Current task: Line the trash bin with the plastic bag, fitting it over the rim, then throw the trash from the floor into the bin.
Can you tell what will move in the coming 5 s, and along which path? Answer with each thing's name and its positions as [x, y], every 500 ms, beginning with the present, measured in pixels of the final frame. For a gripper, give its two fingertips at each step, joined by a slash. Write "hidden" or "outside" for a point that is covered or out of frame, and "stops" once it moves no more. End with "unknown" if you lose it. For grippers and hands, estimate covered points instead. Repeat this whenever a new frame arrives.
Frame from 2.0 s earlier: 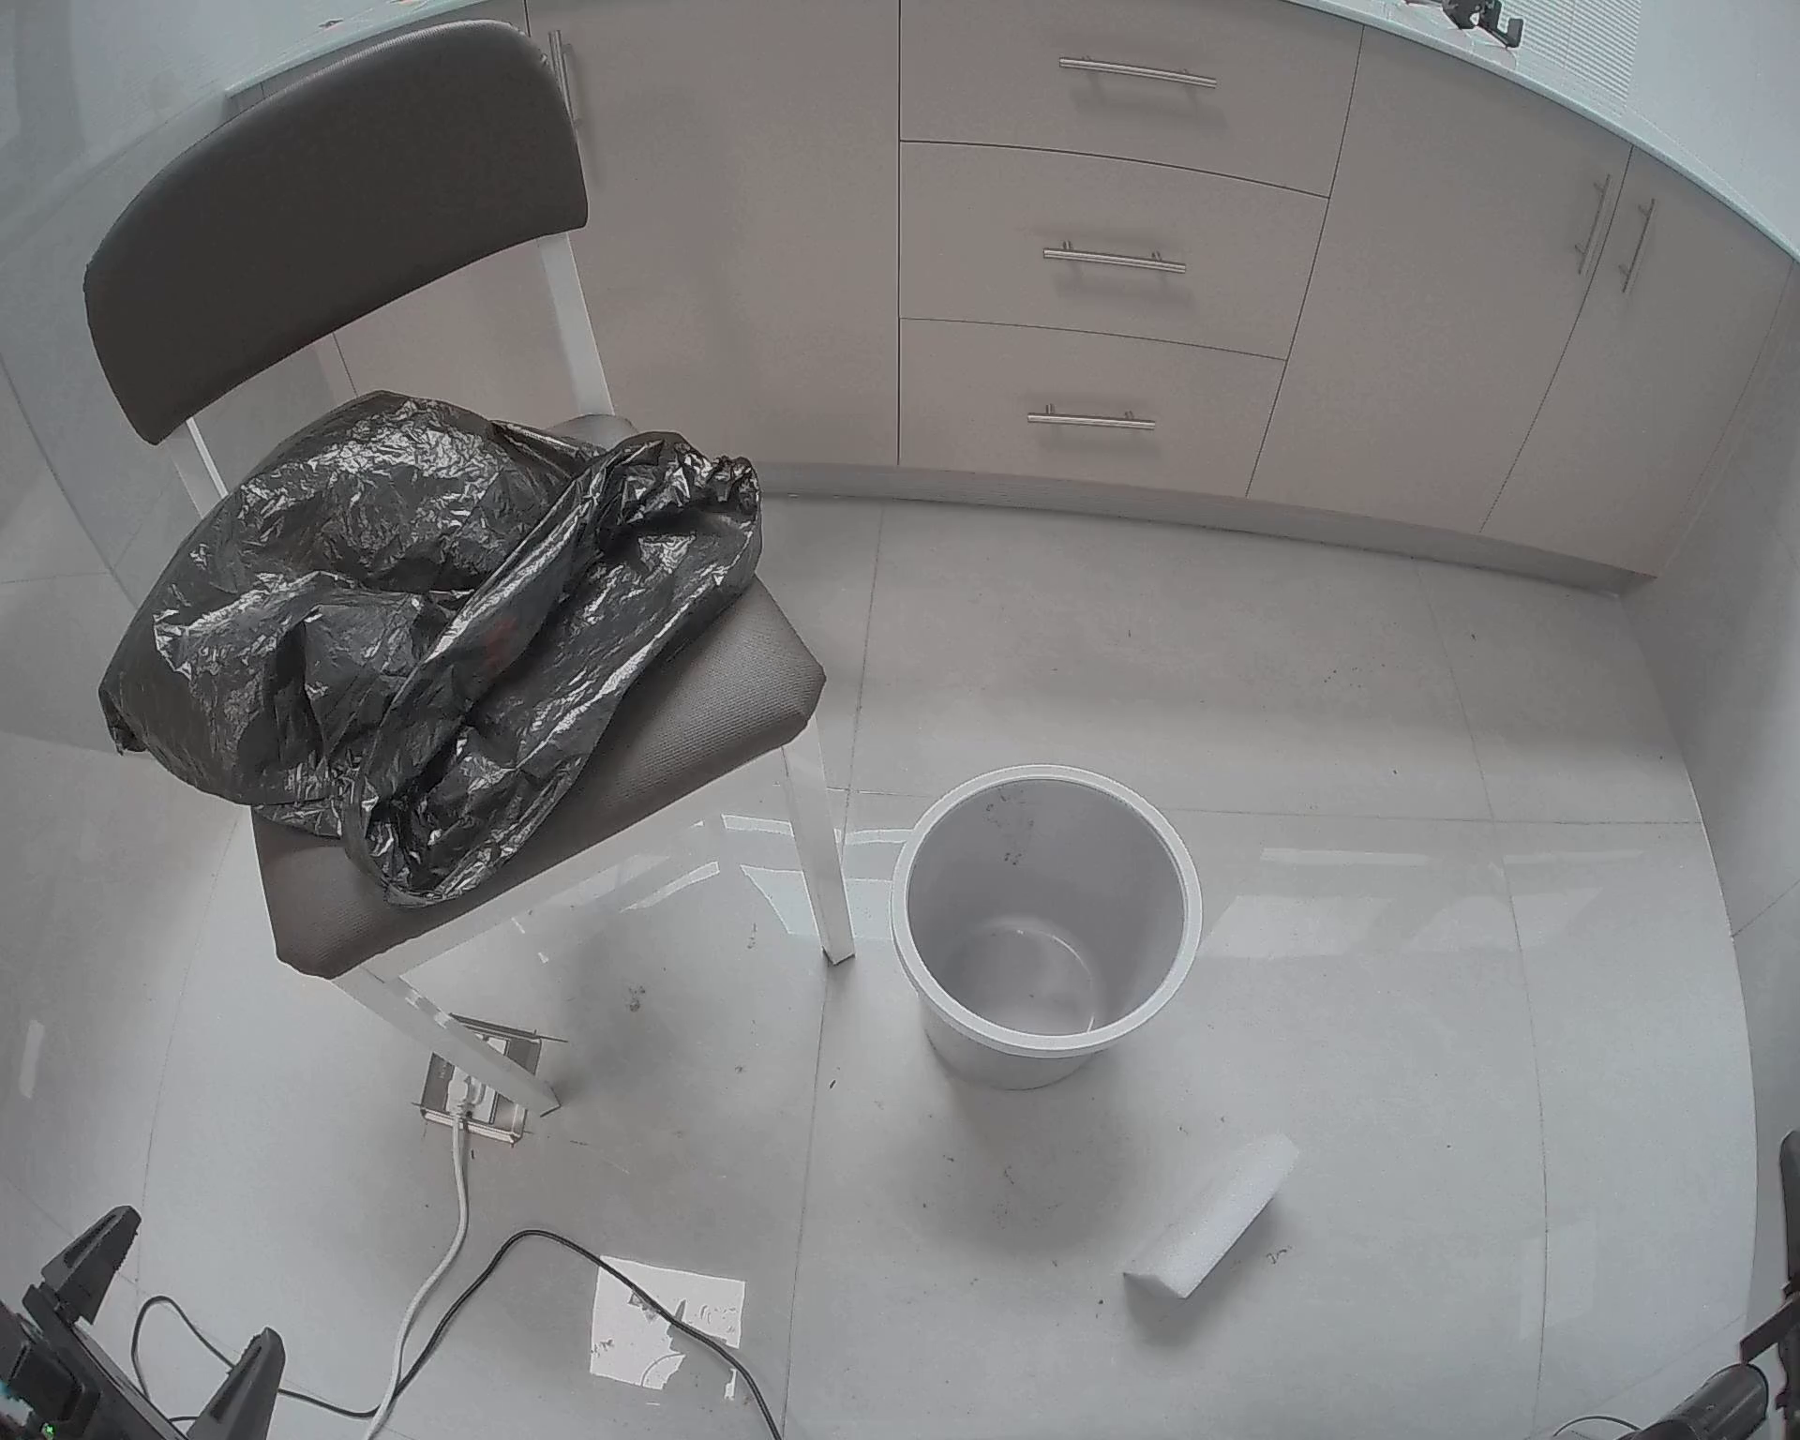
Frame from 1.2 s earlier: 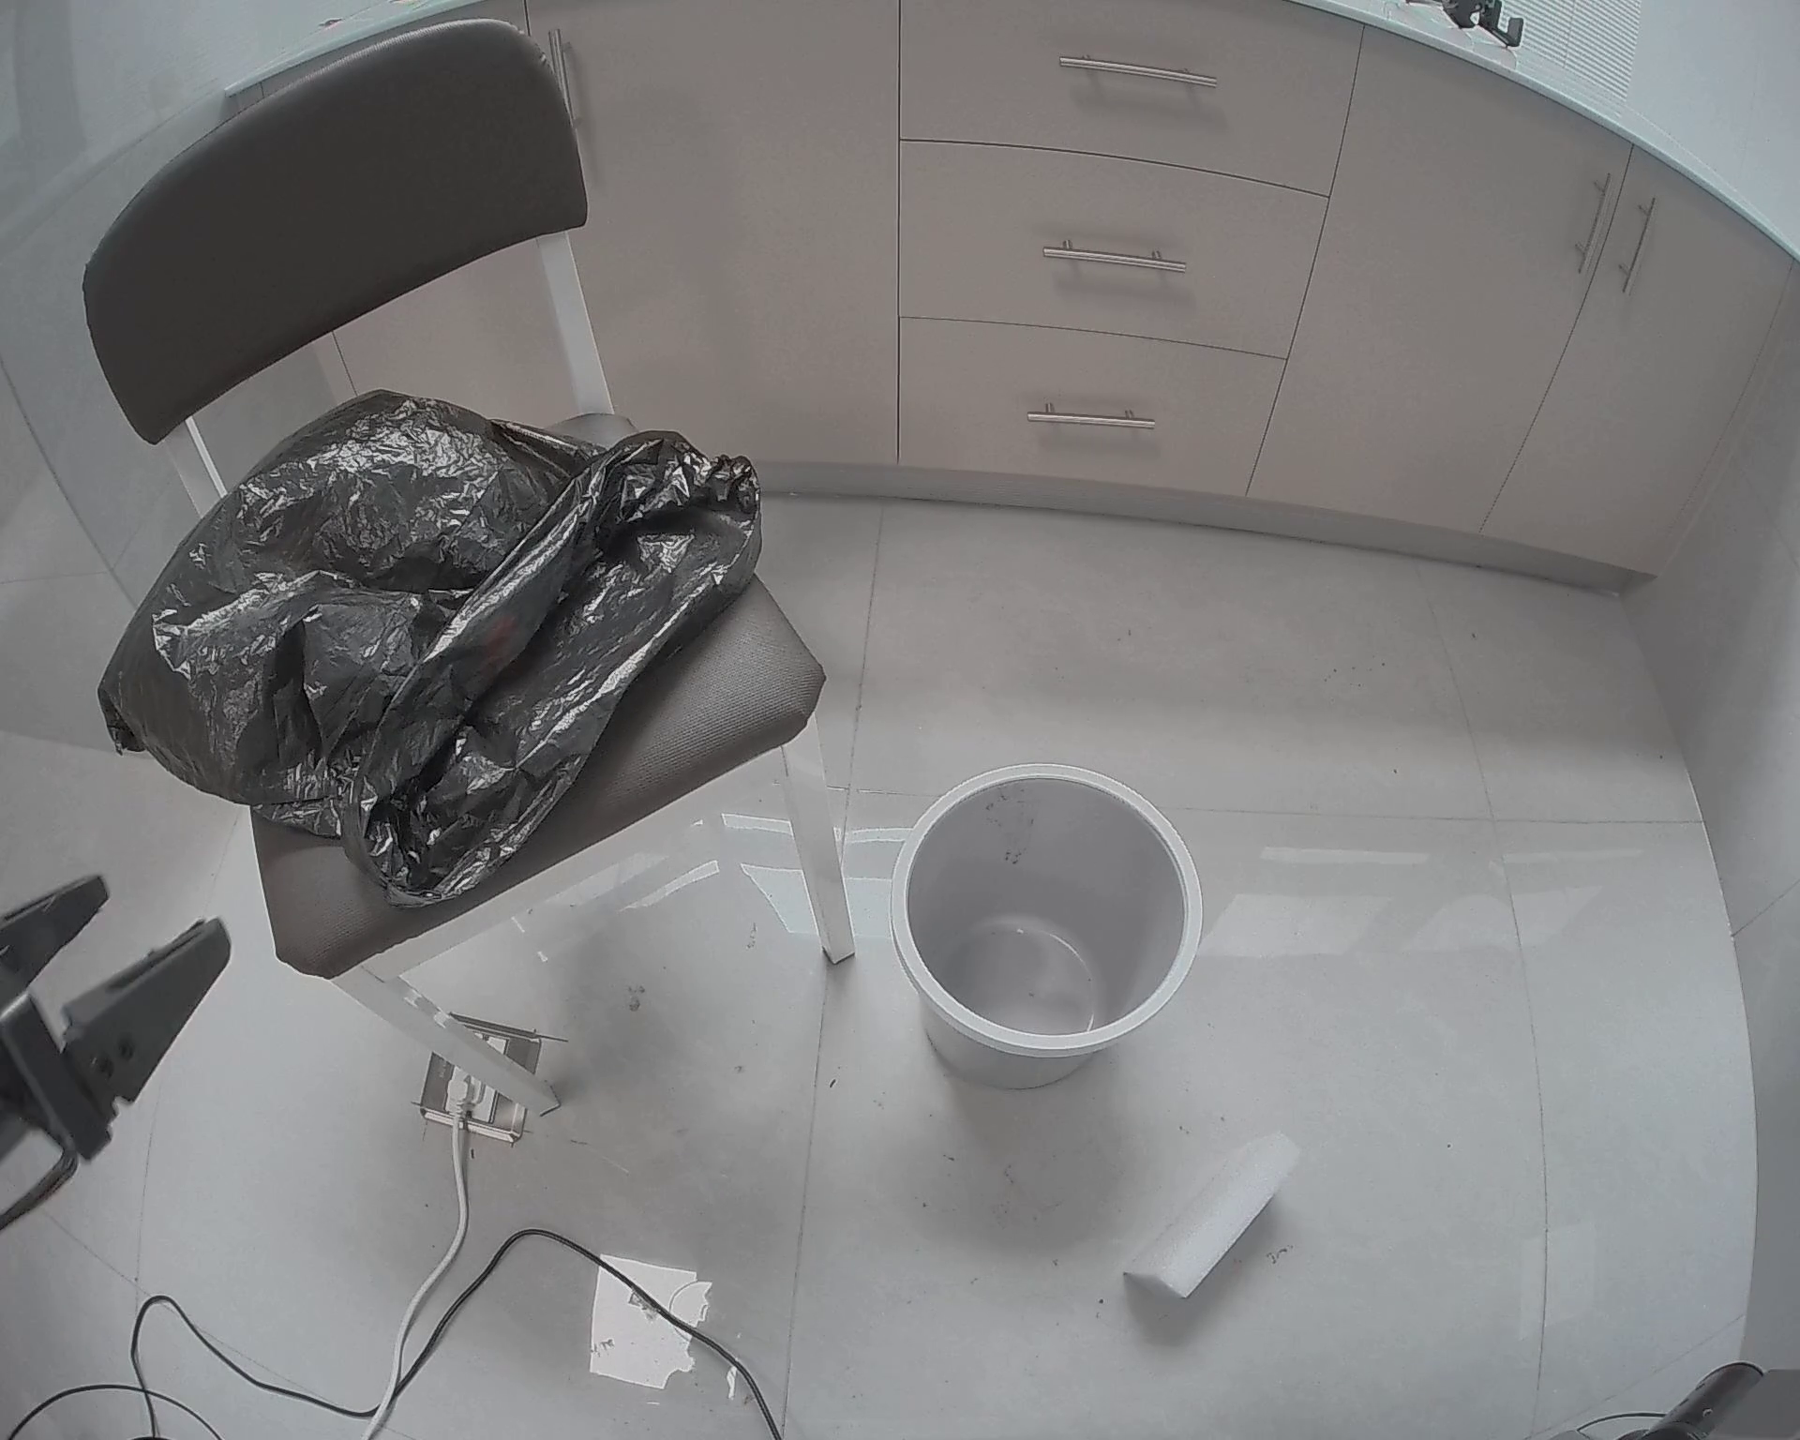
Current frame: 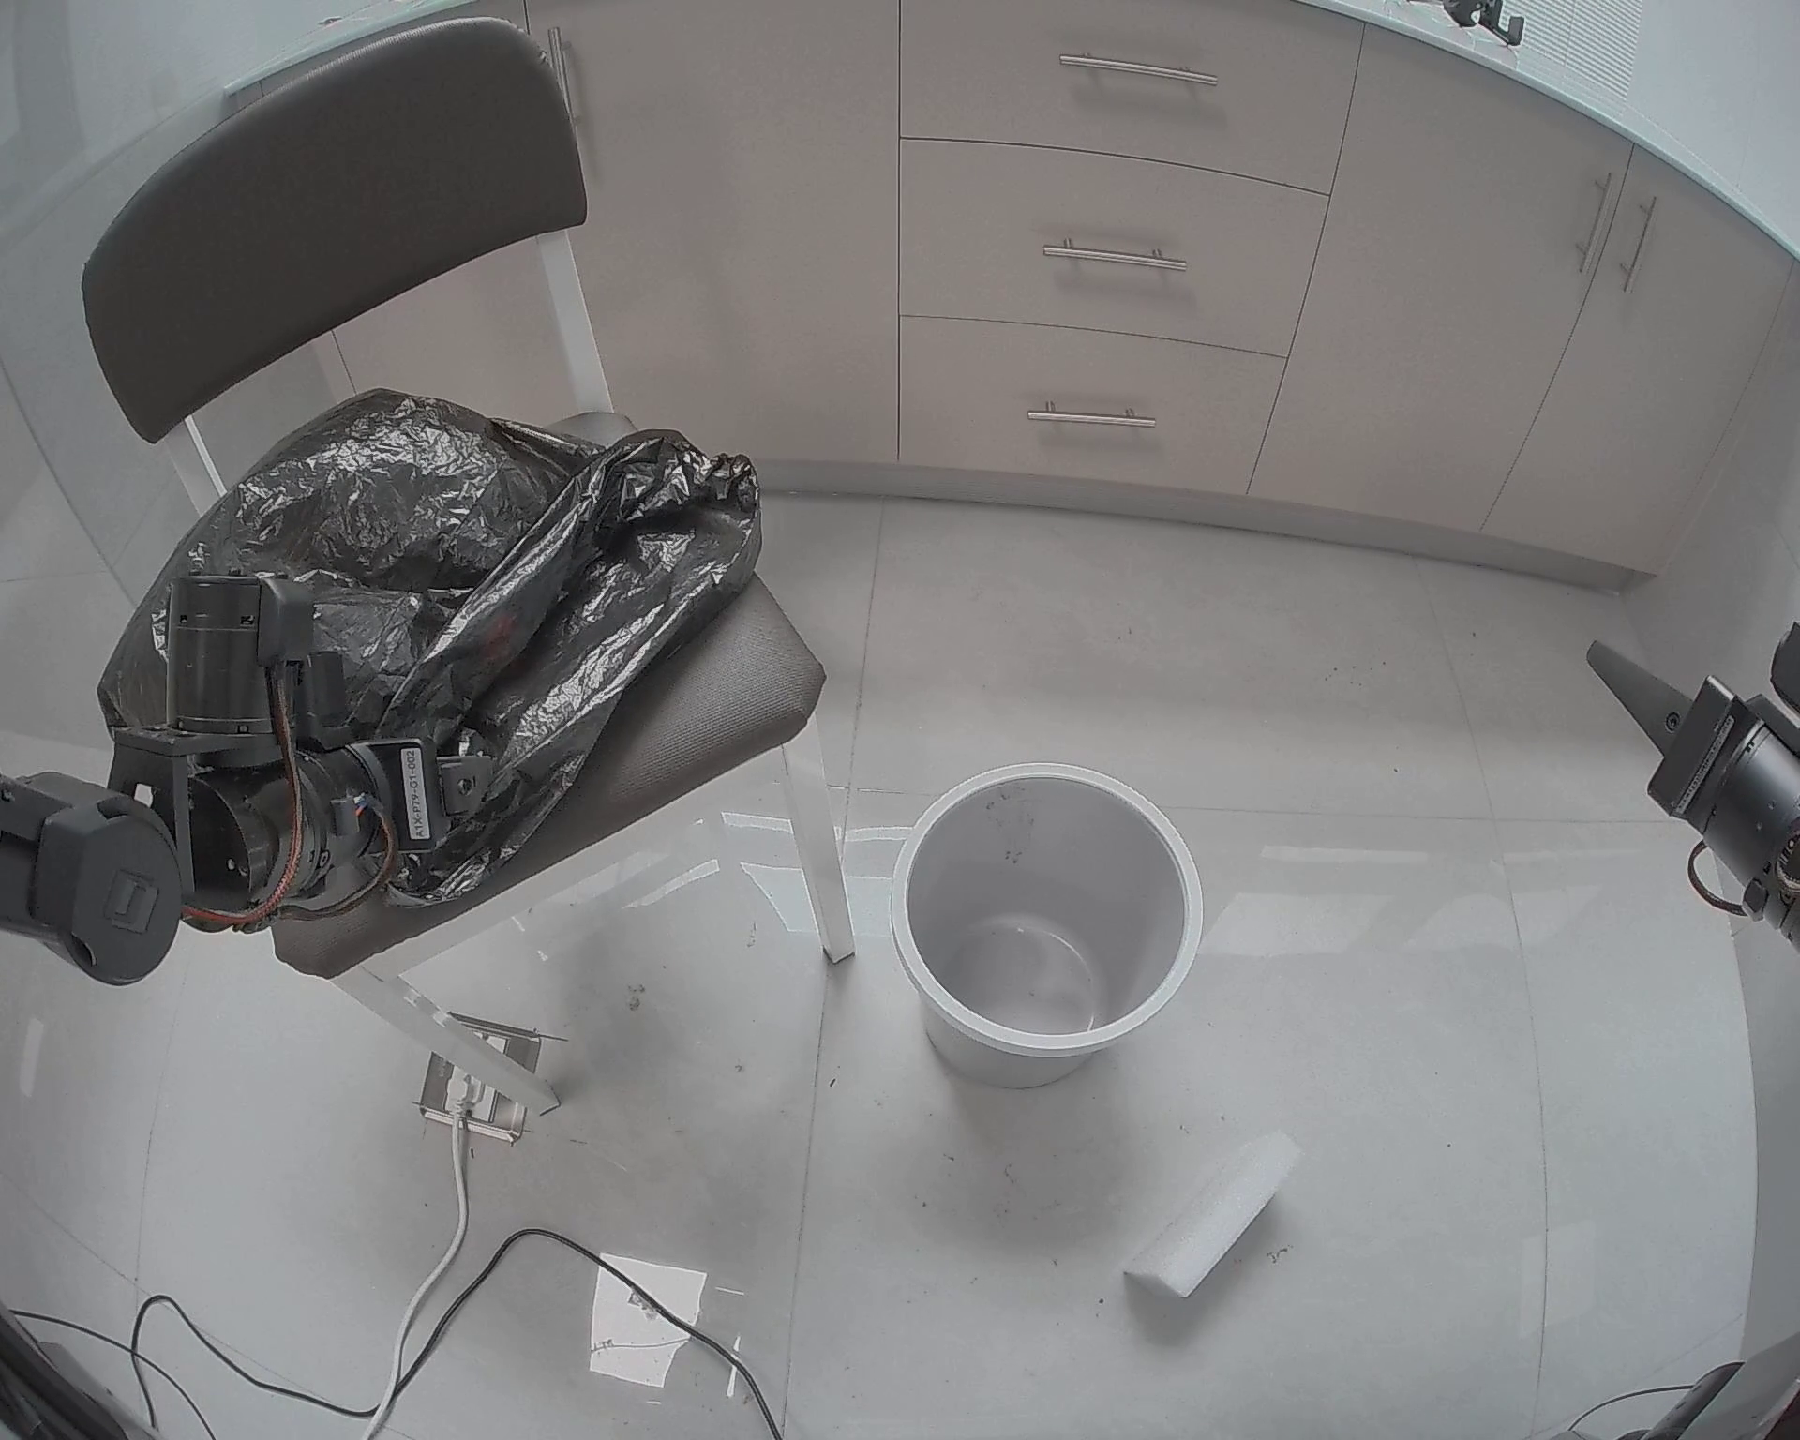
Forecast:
black plastic bag: [427, 630] [425, 633] [425, 635] [425, 638] [491, 640] [612, 696] [679, 738] [720, 710] [718, 698] [717, 686] [796, 767]
robot's left gripper: [339, 787]/[481, 779] [317, 802]/[456, 791] [306, 822]/[443, 809] [372, 818]/[378, 818] [439, 764]/[445, 763] [667, 718]/[675, 720] [763, 671]/[772, 673] [767, 555]/[776, 554] [826, 616]/[837, 616] [843, 647]/[853, 648] [830, 771]/[839, 772]
robot's right gripper: [1599, 652]/[1602, 654] [1597, 657]/[1601, 659] [1596, 663]/[1599, 665] [1594, 665]/[1598, 667] [1581, 673]/[1585, 674] [1498, 739]/[1507, 741] [1280, 991]/[1379, 933] [1083, 1105]/[1214, 1030] [965, 1016]/[1110, 966] [975, 987]/[1074, 959] [1176, 1006]/[1185, 1002]

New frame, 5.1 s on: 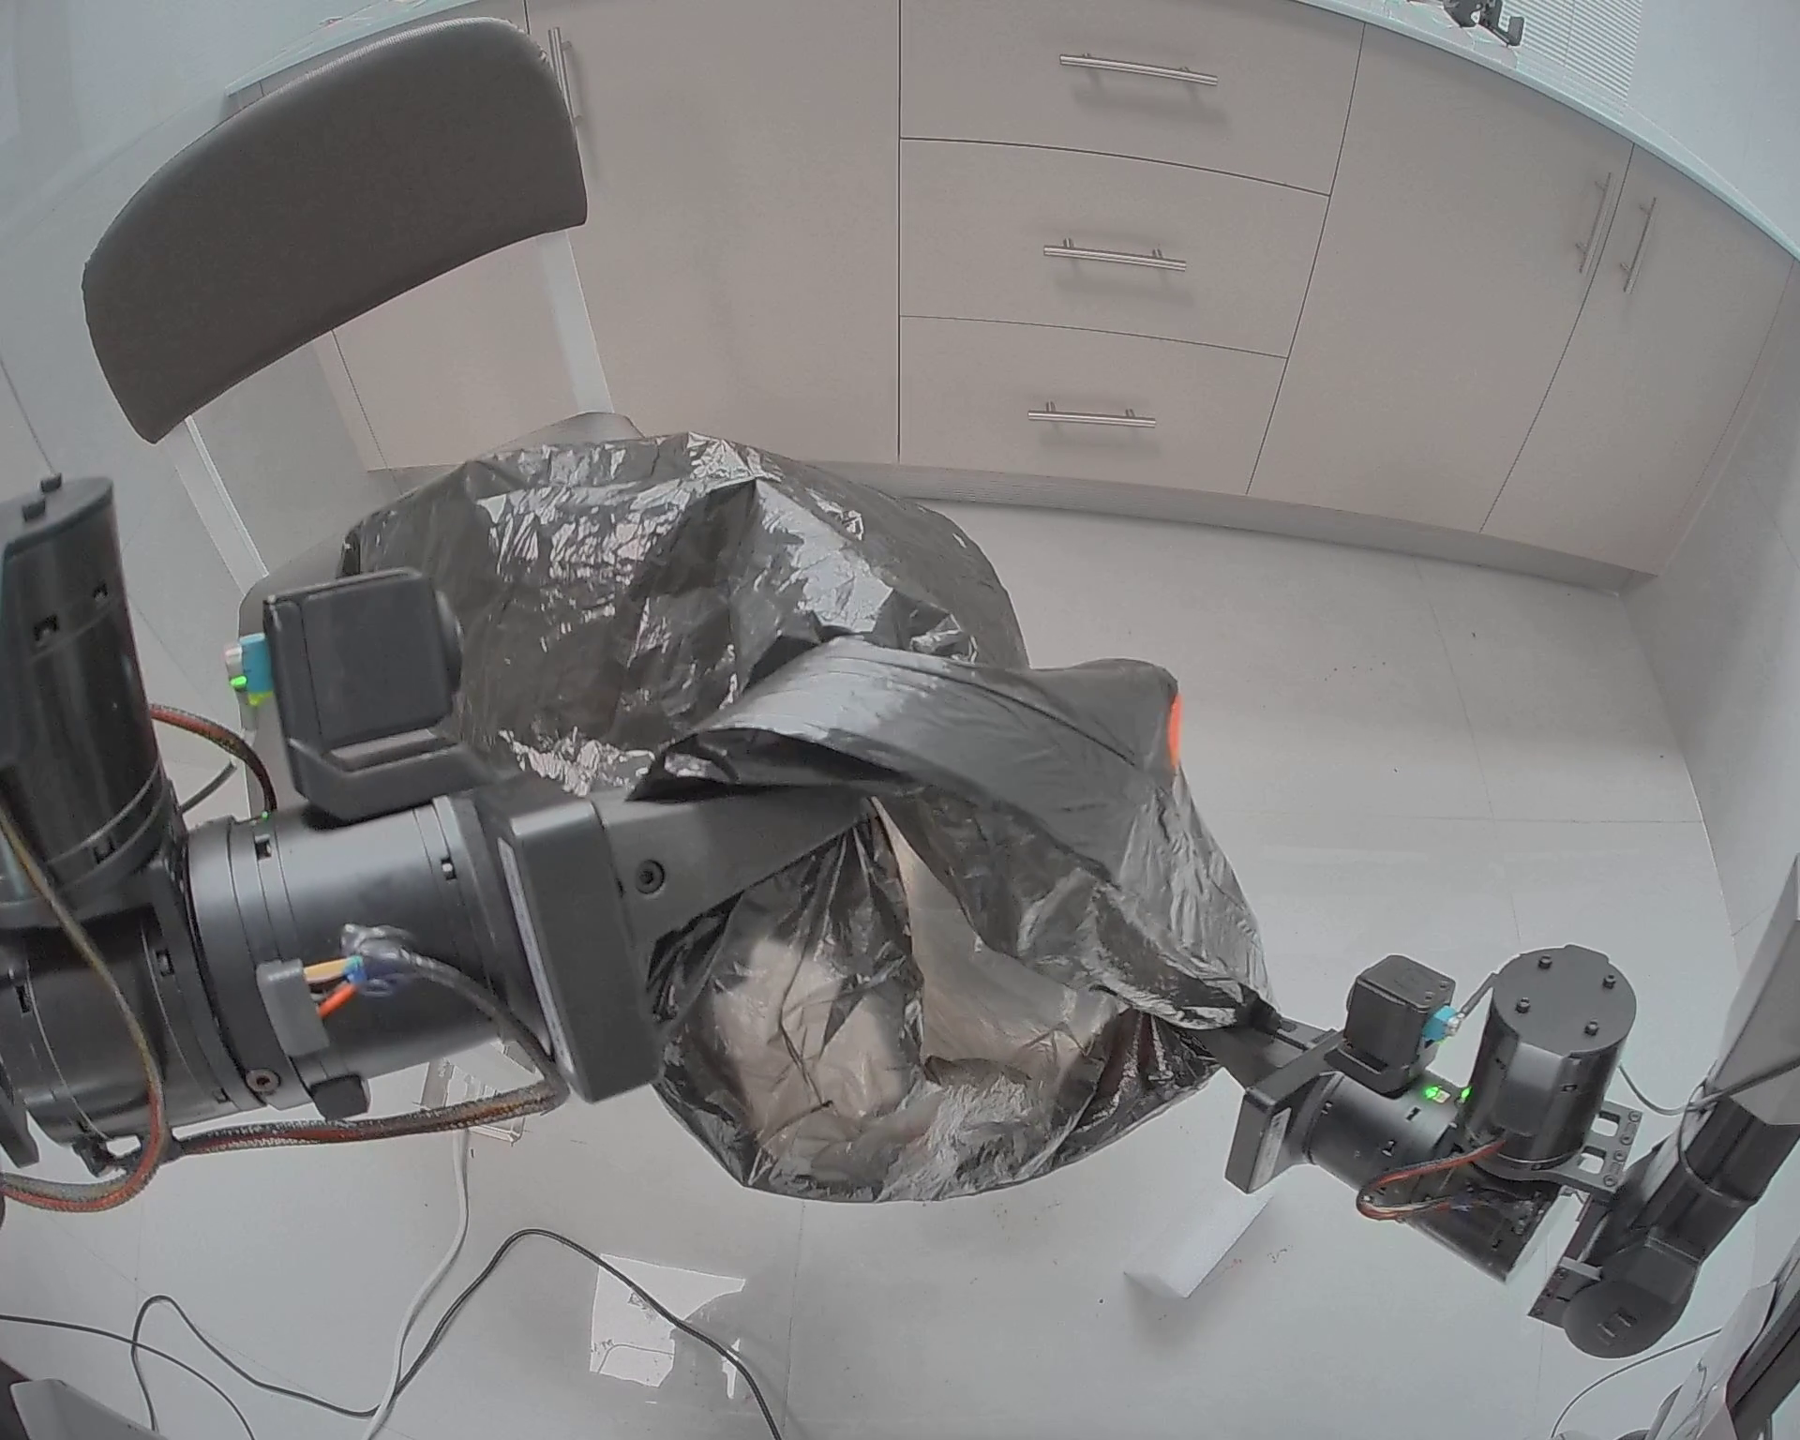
black plastic bag: [816, 788] [979, 939] [1111, 917] [1212, 922] [1236, 864] [1181, 786] [1138, 748] [1149, 731] [1113, 775] [1052, 818] [1001, 841]
robot's left gripper: [841, 809]/[850, 811] [919, 863]/[927, 865] [1061, 930]/[1069, 932] [1194, 1017]/[1202, 1021] [1186, 1009]/[1194, 1012] [1066, 922]/[1073, 923] [1055, 907]/[1062, 908] [1087, 892]/[1094, 893] [1064, 927]/[1070, 928] [1007, 940]/[1013, 940] [949, 929]/[955, 929]
robot's right gripper: [1203, 1011]/[1210, 1007] [1250, 1190]/[1256, 1183] [1342, 1082]/[1345, 1077] [1401, 1012]/[1404, 1007] [1448, 822]/[1452, 821] [1401, 691]/[1408, 691] [1337, 595]/[1346, 594] [1362, 534]/[1371, 533] [1288, 620]/[1297, 618] [1151, 703]/[1160, 702] [1113, 746]/[1120, 748]

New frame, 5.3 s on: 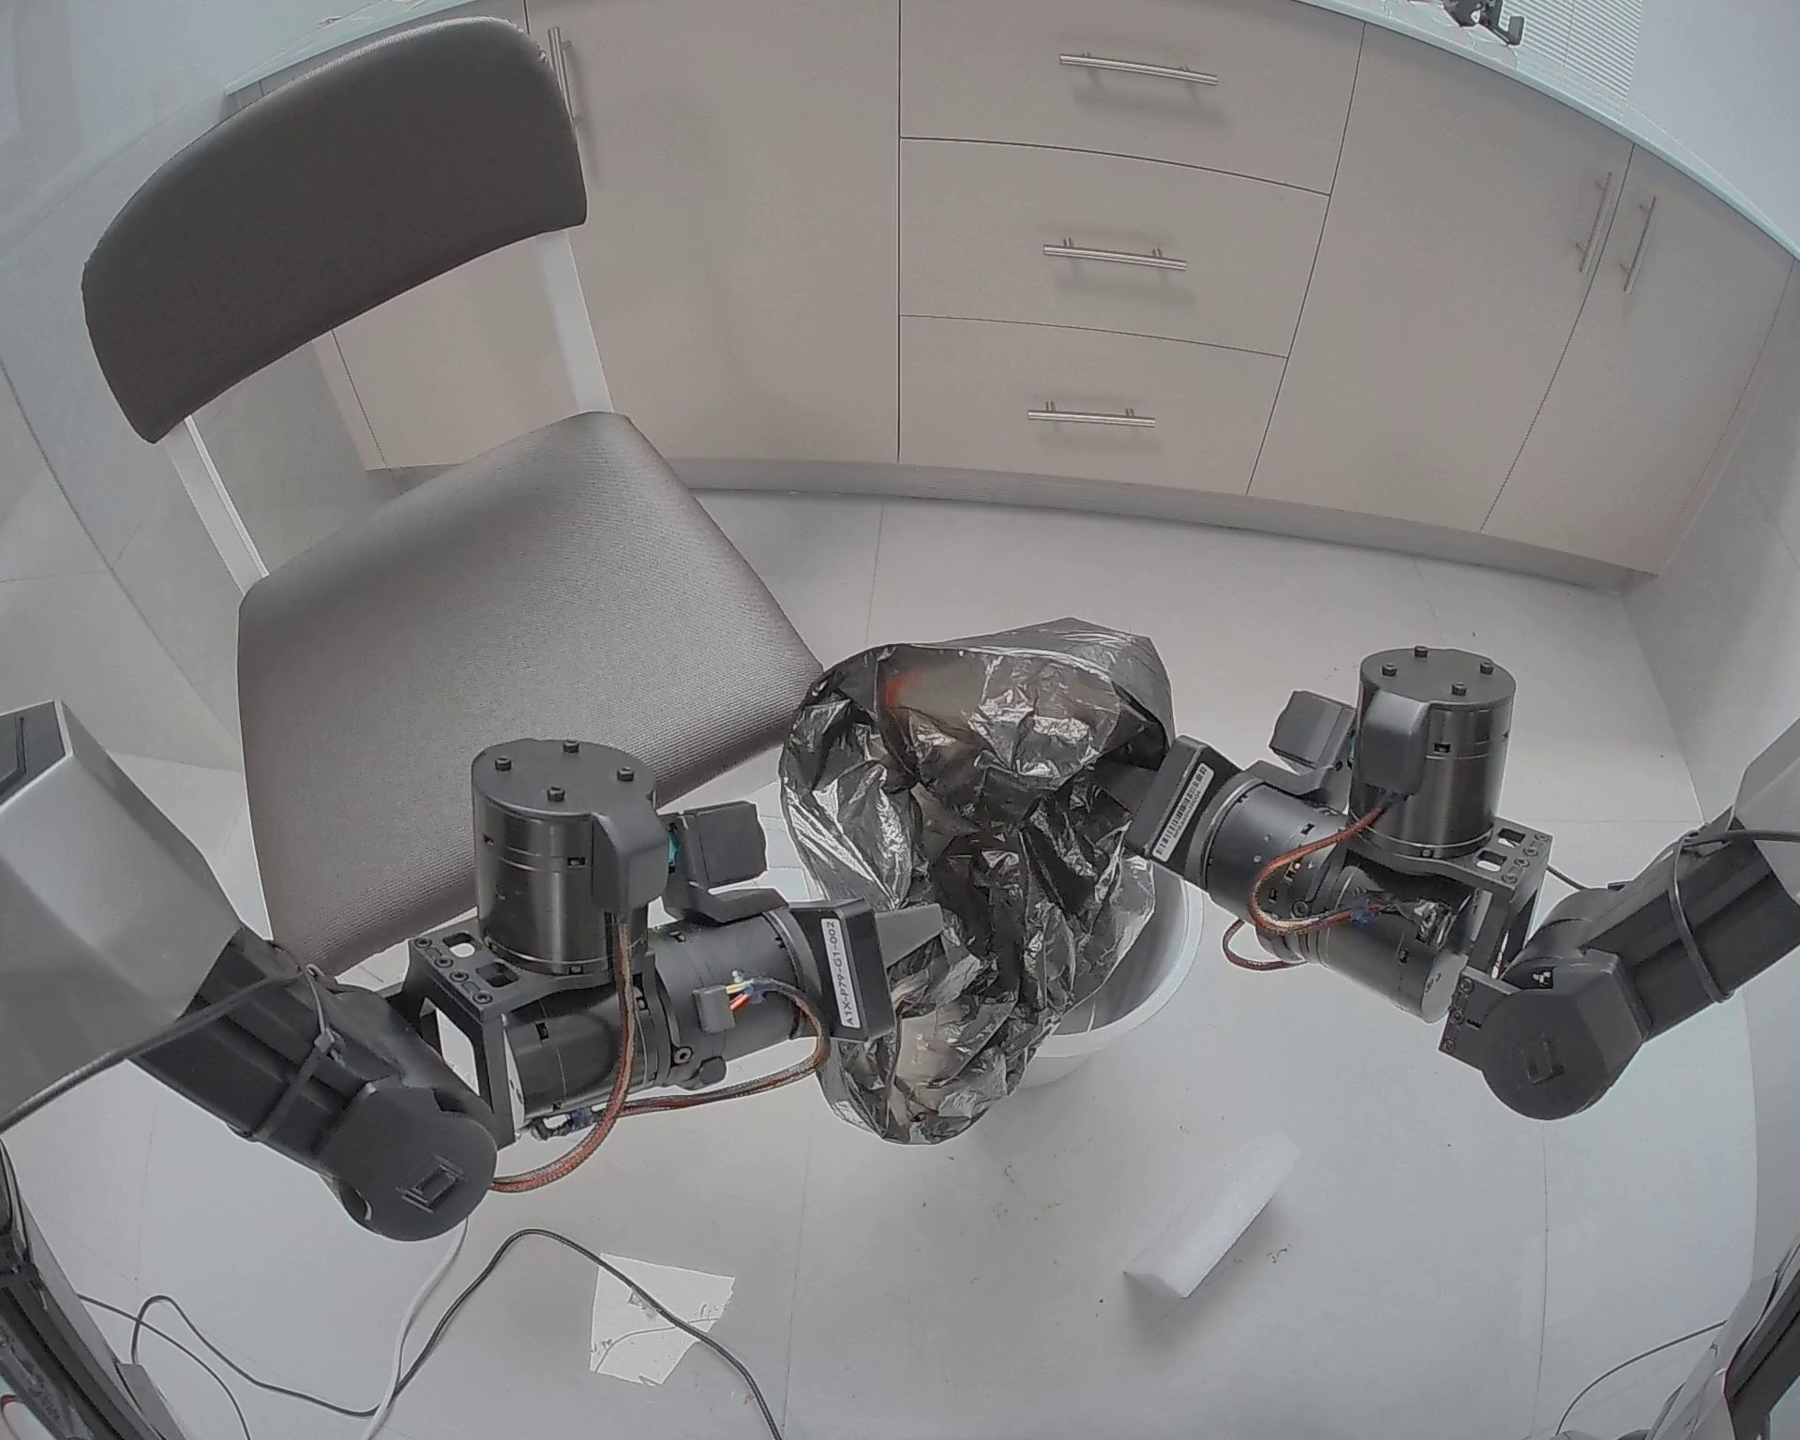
black plastic bag: [970, 855] [956, 881] [942, 897] [951, 893] [991, 895] [1036, 899] [1061, 910] [1064, 932] [1069, 944] [1071, 947] [1064, 958]
robot's left gripper: [926, 926]/[933, 926] [910, 920]/[917, 920] [893, 923]/[899, 922] [884, 920]/[890, 920] [928, 951]/[934, 951] [944, 953]/[950, 953] [935, 956]/[941, 955] [927, 975]/[933, 974] [923, 982]/[929, 981] [921, 965]/[926, 963] [901, 937]/[907, 936]
robot's right gripper: [1108, 775]/[1114, 778] [1066, 837]/[1071, 841] [1012, 899]/[1017, 904] [1058, 885]/[1063, 890] [1154, 831]/[1159, 836] [1209, 826]/[1213, 830] [1253, 846]/[1258, 849] [1270, 906]/[1275, 908] [1276, 876]/[1281, 879] stops

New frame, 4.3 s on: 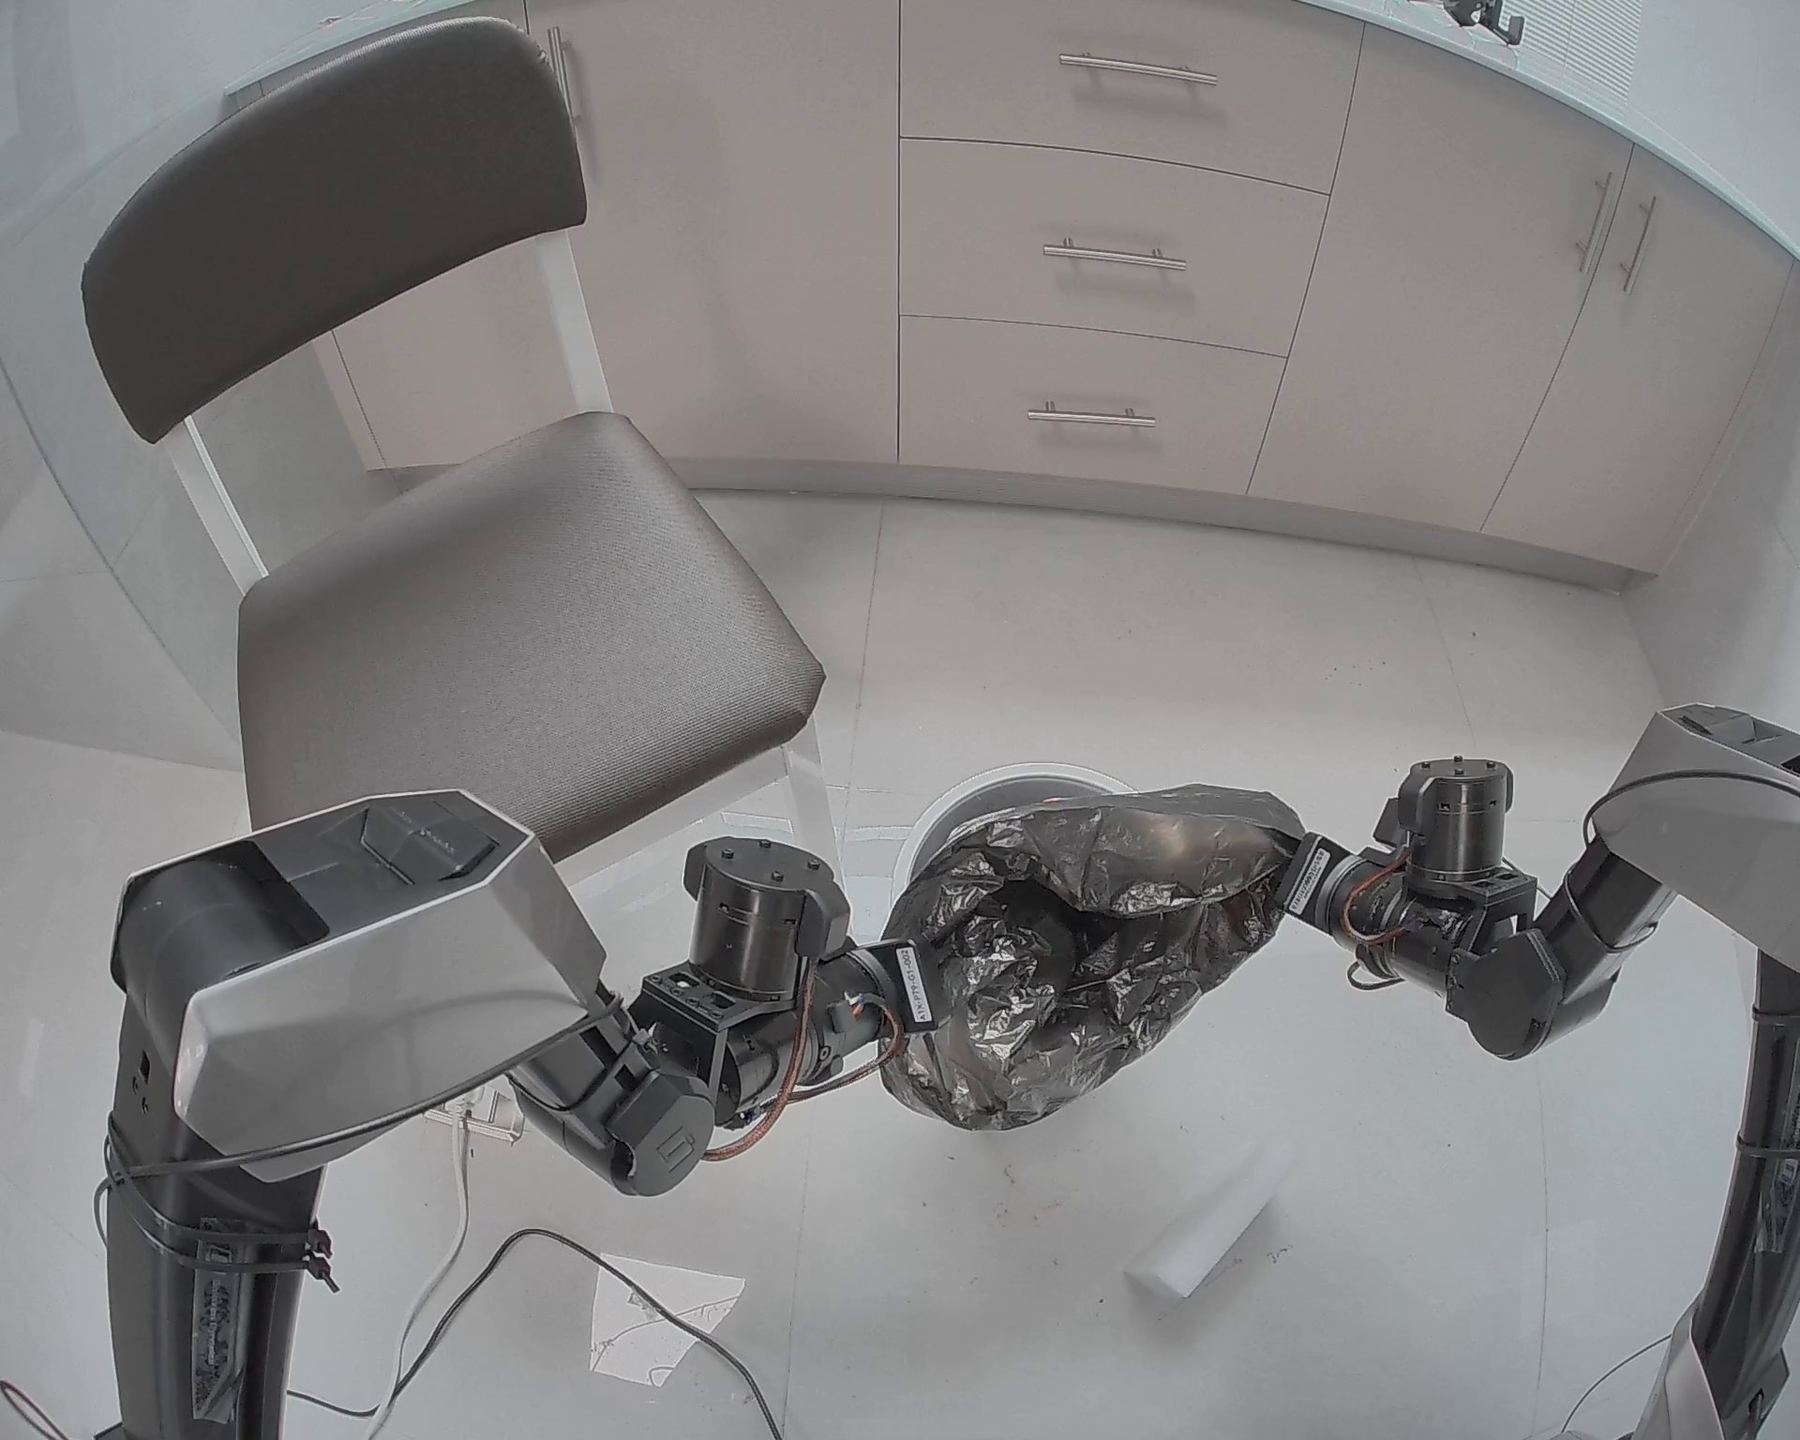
black plastic bag: [1074, 942] [1067, 953] [1059, 965] [1052, 976] [1046, 976] [1042, 969] [1039, 955] [1038, 948] [1038, 948] [1045, 954] [1055, 962]
robot's left gripper: [924, 964]/[929, 963] [902, 948]/[907, 947] [899, 958]/[904, 957] [896, 979]/[901, 978] [871, 952]/[876, 951] stops
robot's right gripper: [1283, 871]/[1288, 873] [1273, 868]/[1277, 870] [1271, 897]/[1276, 899] [1271, 921]/[1276, 923] [1273, 901]/[1278, 903] [1273, 907]/[1278, 910] [1232, 870]/[1317, 909] [1230, 906]/[1323, 944] [1212, 932]/[1313, 952] [1196, 931]/[1297, 950] [1221, 967]/[1324, 980]

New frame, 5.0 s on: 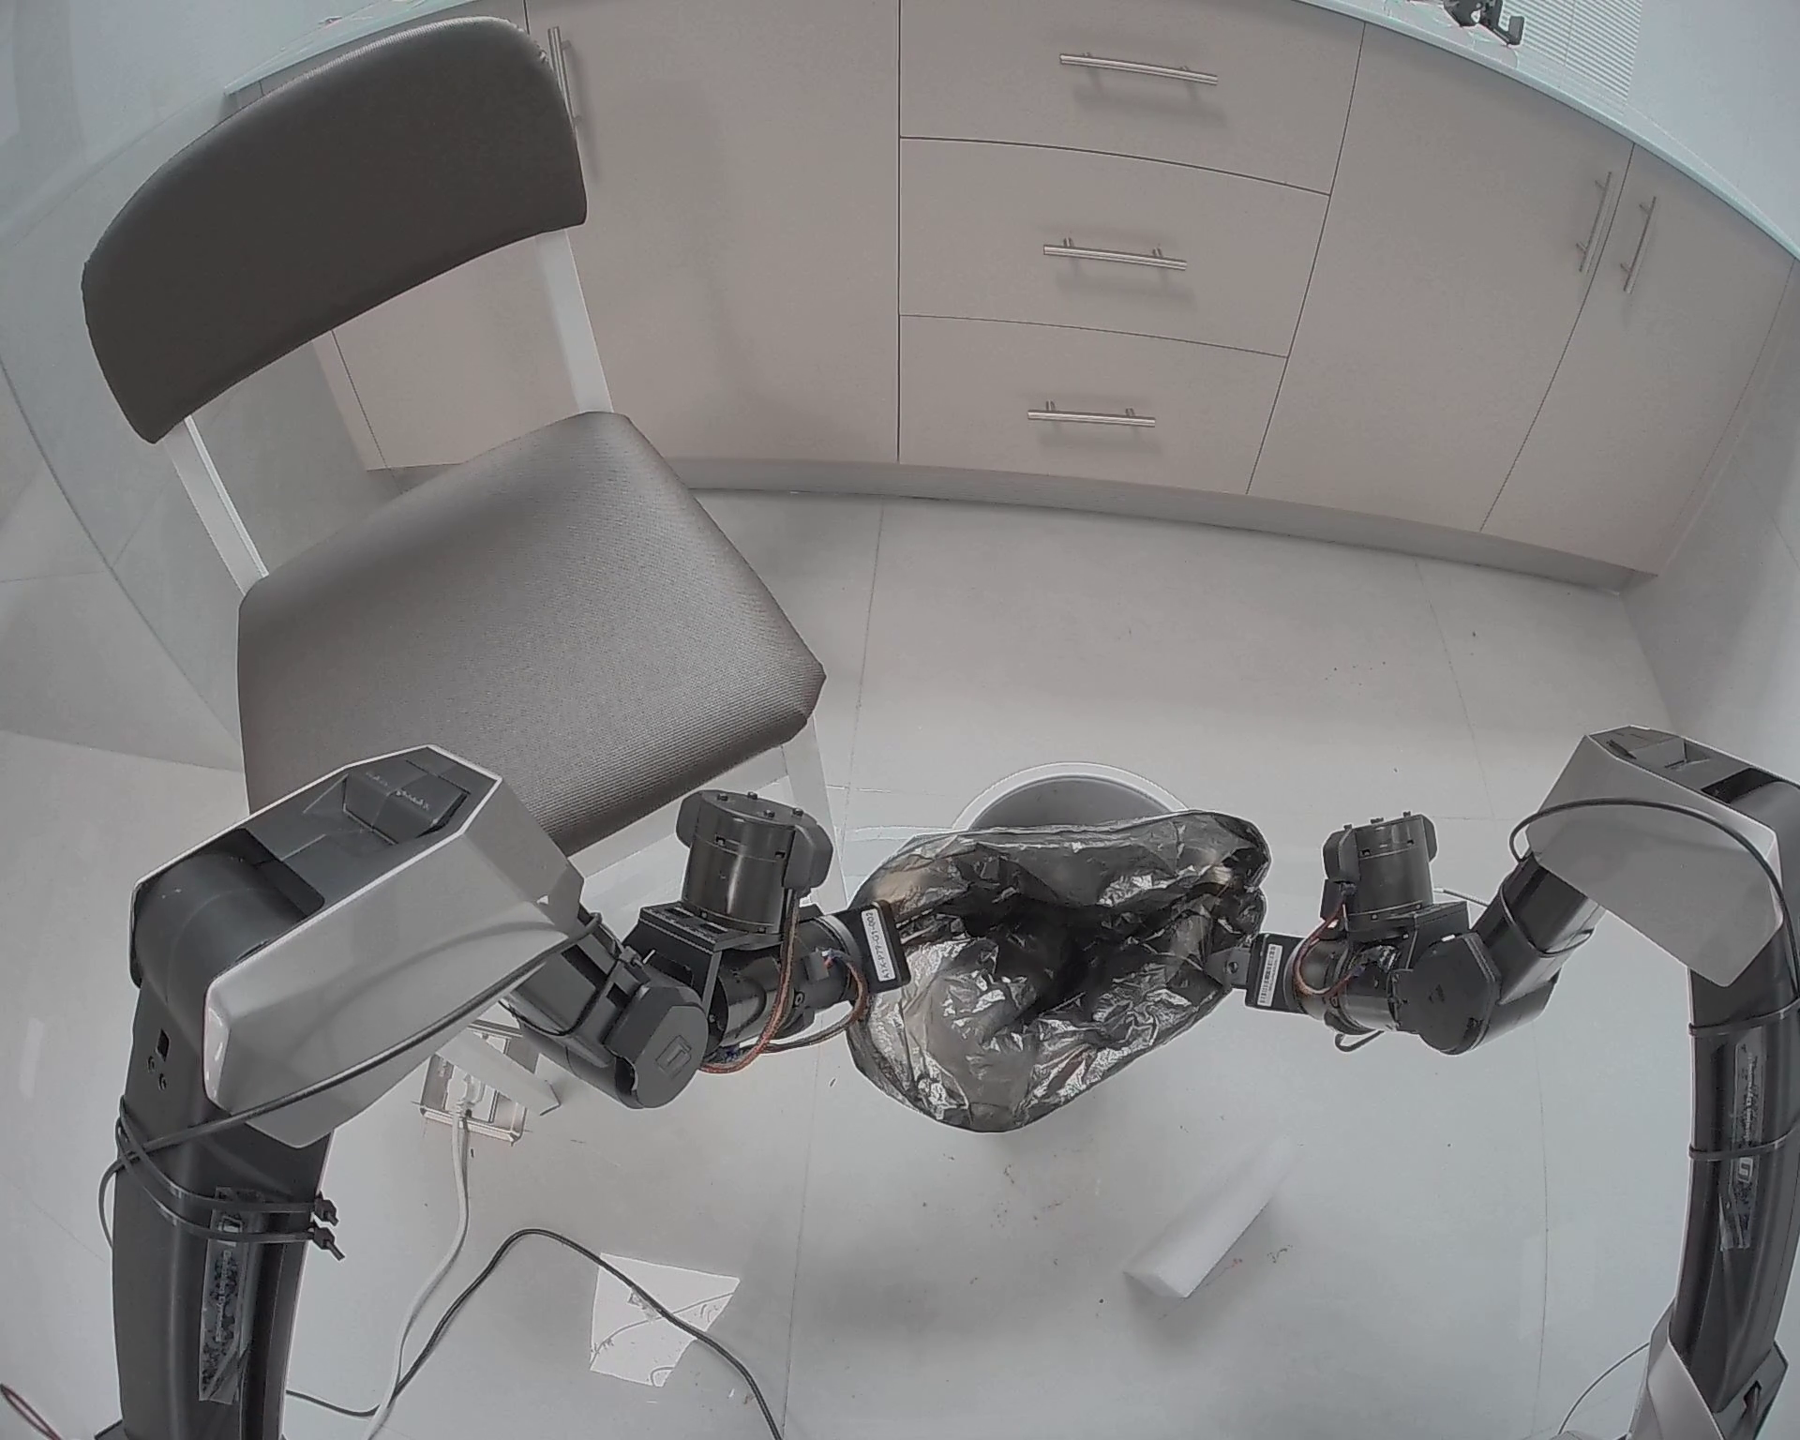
black plastic bag: [1055, 962] [1052, 967] [1048, 972] [1044, 976] [1046, 976] [1046, 976] [1046, 978] [1050, 992] [1061, 1014] stops
white trash bin: [1069, 922] [1063, 921] [1057, 920] [1057, 920] [1057, 920] [1057, 920] [1057, 921] [1056, 944] [1059, 991] stops
gray padded chair: [450, 551] [450, 551] [450, 551] [450, 551] [450, 551] [450, 551] [449, 552] [442, 569] [425, 607] stops
robot's right gripper: [1221, 967]/[1324, 980] [1219, 971]/[1325, 983] [1235, 1010]/[1343, 1012] [1244, 996]/[1352, 1000] [1181, 948]/[1305, 930] [1127, 903]/[1253, 866] [1109, 918]/[1234, 879] [1106, 927]/[1231, 888] [1097, 945]/[1222, 904] [1119, 893]/[1239, 866] [1105, 874]/[1224, 850]

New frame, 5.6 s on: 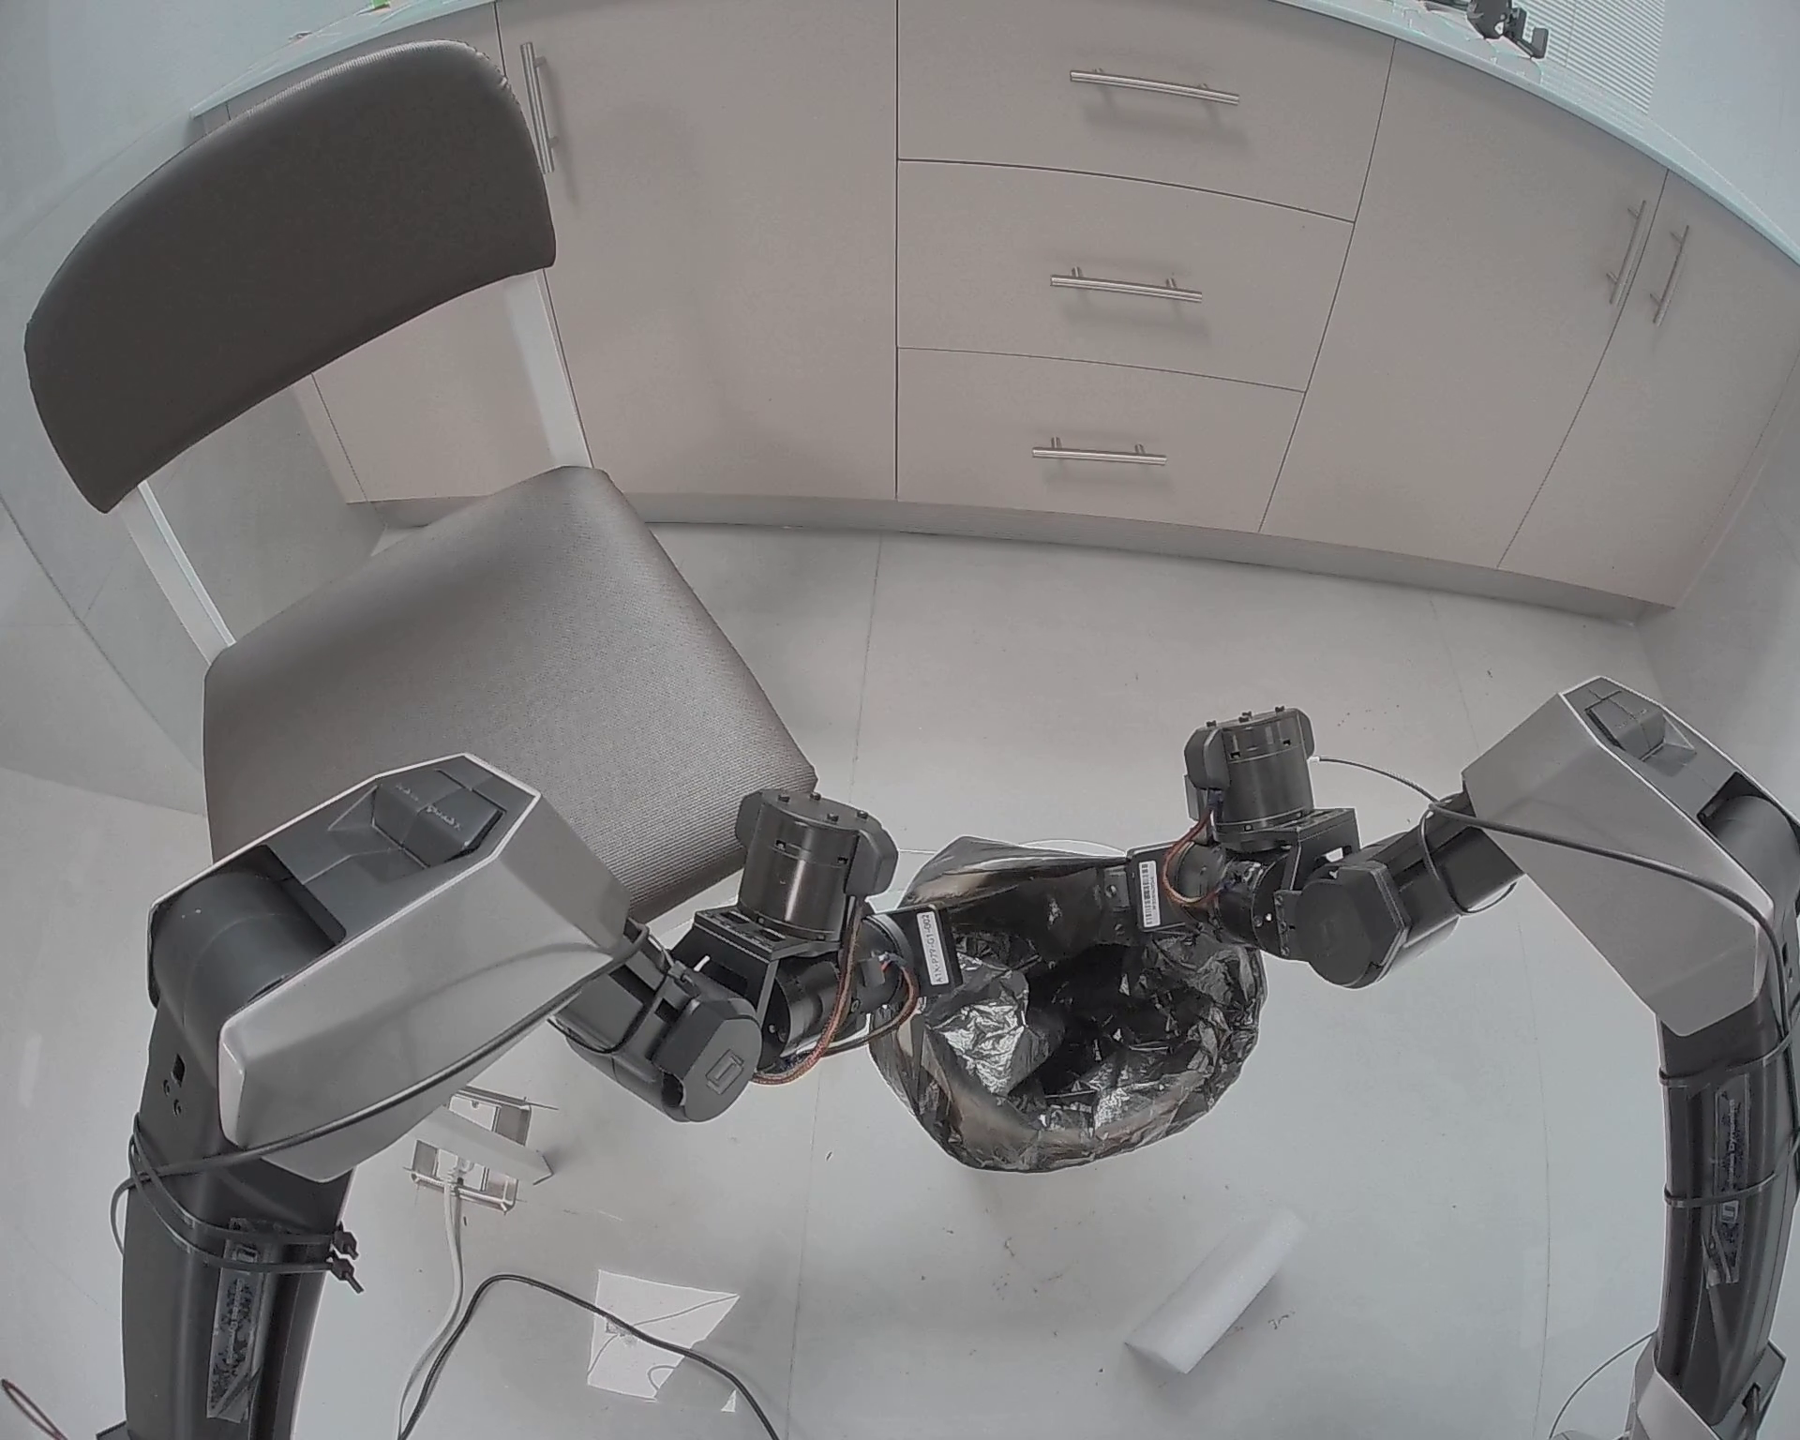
black plastic bag: [1069, 1001] [1053, 1003] [1038, 1004] [1024, 1020] [1010, 1041] [984, 1038] [982, 1038] [973, 1049] [985, 1057] [997, 1064] [1004, 1069]
white trash bin: [1063, 1001] [1039, 1008] [1014, 1014] [1007, 1028] [1004, 1043] [993, 1043] [990, 1043] [987, 1049] [993, 1052] stops
gray padded chair: [422, 616] [389, 629] [355, 642] [343, 659] [335, 678] [335, 678] [321, 672] stops
robot's left gripper: [922, 944]/[927, 943] [979, 946]/[985, 945] [966, 924]/[972, 923] [958, 928]/[964, 928] [887, 955]/[893, 955] [825, 948]/[830, 948] [811, 949]/[817, 949] [809, 982]/[814, 982] [849, 1020]/[854, 1020] [837, 1016]/[842, 1016] [849, 1035]/[855, 1035]
robot's right gripper: [1114, 872]/[1235, 850] [1120, 866]/[1242, 847] [1117, 868]/[1239, 849] [1111, 872]/[1233, 852] [1091, 881]/[1211, 859] [1071, 871]/[1188, 851] [1047, 872]/[1162, 853] [1044, 891]/[1160, 870] [1058, 921]/[1176, 889] [1063, 897]/[1184, 868] [1087, 861]/[1201, 855]

